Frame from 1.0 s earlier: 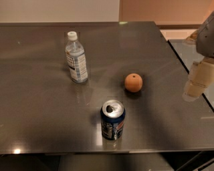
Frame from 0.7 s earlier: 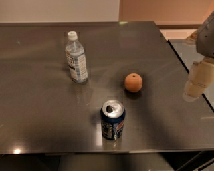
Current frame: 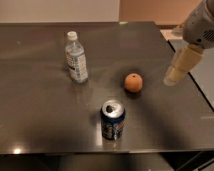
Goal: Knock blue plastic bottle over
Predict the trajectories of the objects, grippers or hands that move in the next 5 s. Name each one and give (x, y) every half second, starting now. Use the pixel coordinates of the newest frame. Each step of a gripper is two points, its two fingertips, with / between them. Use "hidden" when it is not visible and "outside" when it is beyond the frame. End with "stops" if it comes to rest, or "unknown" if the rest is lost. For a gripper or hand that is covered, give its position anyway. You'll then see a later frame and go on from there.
robot gripper: (169, 83)/(174, 33) (144, 75)/(154, 31) (122, 72)/(134, 32) (108, 70)/(122, 32) (94, 68)/(110, 32) (85, 68)/(100, 33) (76, 68)/(92, 35) (72, 68)/(88, 36) (69, 66)/(82, 40) (70, 61)/(77, 44) (72, 58)/(76, 45)

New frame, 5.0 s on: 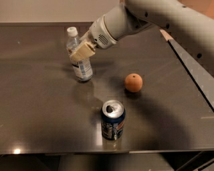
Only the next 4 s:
clear plastic bottle with blue label: (79, 56) (86, 52) (88, 56) (89, 62) (91, 68) (91, 72) (90, 74) (90, 77) (87, 80)
robot gripper: (72, 58)/(76, 45) (79, 56)/(81, 43) (84, 60)/(82, 46) (87, 67)/(82, 52) (90, 74)/(83, 58) (91, 78)/(82, 64) (91, 82)/(81, 68) (94, 87)/(79, 70) (99, 95)/(74, 72)

